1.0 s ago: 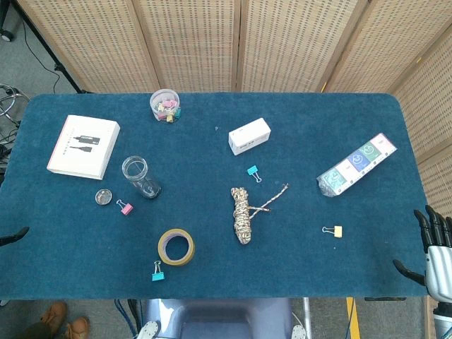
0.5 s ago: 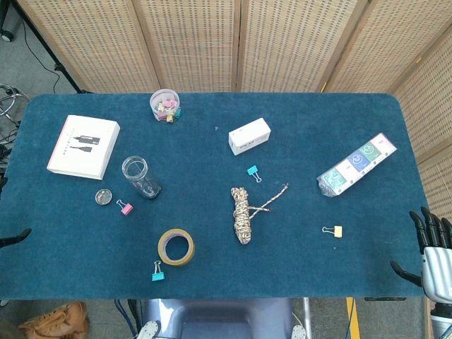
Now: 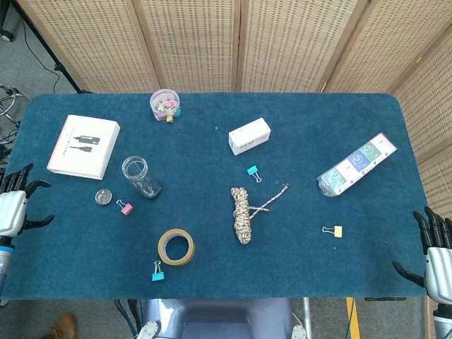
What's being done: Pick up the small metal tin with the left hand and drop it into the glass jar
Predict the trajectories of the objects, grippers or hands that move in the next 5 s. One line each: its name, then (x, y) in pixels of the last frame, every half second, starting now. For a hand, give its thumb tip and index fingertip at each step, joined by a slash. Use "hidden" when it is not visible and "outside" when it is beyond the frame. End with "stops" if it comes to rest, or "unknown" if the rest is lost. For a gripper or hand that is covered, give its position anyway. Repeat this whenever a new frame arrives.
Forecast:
small round metal tin: (104, 197) (104, 197) (104, 197) (104, 197) (103, 198) (101, 197) (98, 194) (102, 185) (119, 171) (128, 167) (133, 167)
left robot hand: (54, 216)/(50, 186) (78, 196)/(79, 178) (93, 198)/(96, 185) (99, 197)/(101, 190) (99, 196)/(101, 194) (98, 196)/(99, 195) (96, 194)/(97, 192) (99, 185)/(100, 182) (115, 171)/(117, 168) (125, 165)/(127, 162) (129, 165)/(132, 158)
right robot hand: (393, 262)/(415, 211) (395, 261)/(417, 210) (395, 261)/(417, 210) (396, 260)/(419, 210) (397, 260)/(420, 210) (397, 260)/(421, 210) (396, 261)/(420, 210) (396, 261)/(420, 210) (399, 260)/(424, 210) stops

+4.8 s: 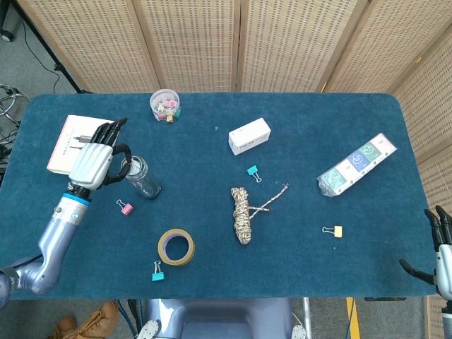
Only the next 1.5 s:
left robot hand: (129, 165)/(130, 162) (129, 165)/(136, 150) (119, 164)/(124, 126) (44, 189)/(35, 151)

